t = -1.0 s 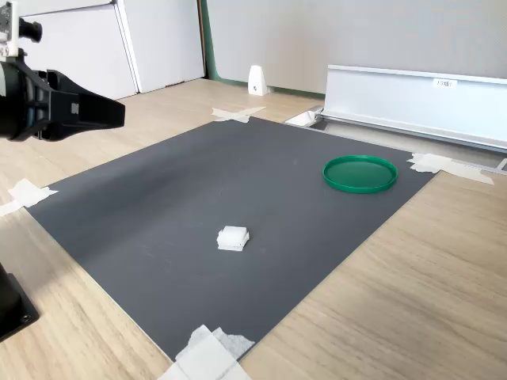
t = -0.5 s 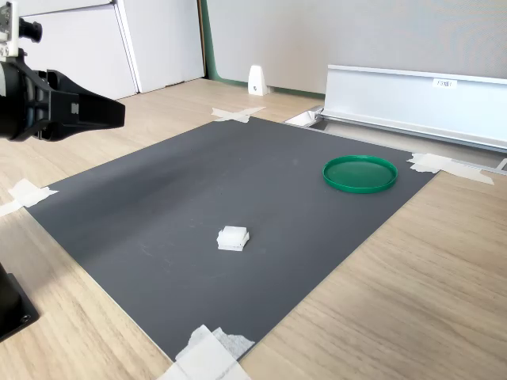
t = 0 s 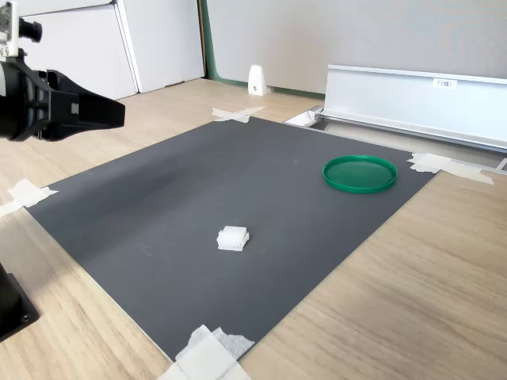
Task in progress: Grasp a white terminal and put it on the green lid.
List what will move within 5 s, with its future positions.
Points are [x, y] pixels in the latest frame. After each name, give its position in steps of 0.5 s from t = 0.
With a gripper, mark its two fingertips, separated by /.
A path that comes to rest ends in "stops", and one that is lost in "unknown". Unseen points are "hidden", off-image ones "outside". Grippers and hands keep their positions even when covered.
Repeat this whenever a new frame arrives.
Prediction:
black robot gripper: [122, 114]/[124, 116] [124, 74]/[128, 77] [155, 51]/[161, 51] [158, 70]/[179, 68] [153, 92]/[204, 87] [147, 114]/[228, 105] [184, 161]/[261, 161] [182, 206]/[253, 205] [195, 232]/[263, 233] [206, 239]/[261, 240] [215, 243]/[255, 243]

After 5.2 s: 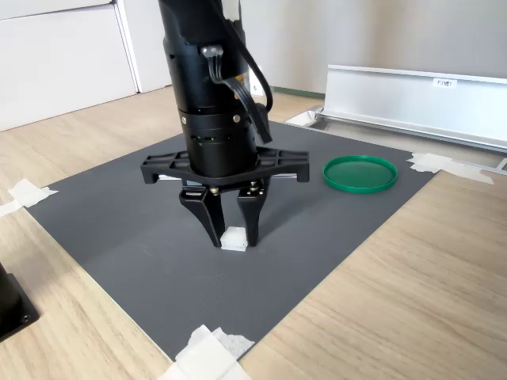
white terminal: [234, 239] [309, 178] [384, 117] [367, 144] [361, 154] [359, 161] [356, 167] stops
black robot gripper: [219, 244]/[253, 244] [292, 182]/[328, 181] [366, 120]/[402, 119] [351, 148]/[383, 146] outside outside outside outside [166, 52]/[172, 55] [148, 95]/[153, 99] [147, 104]/[153, 108]

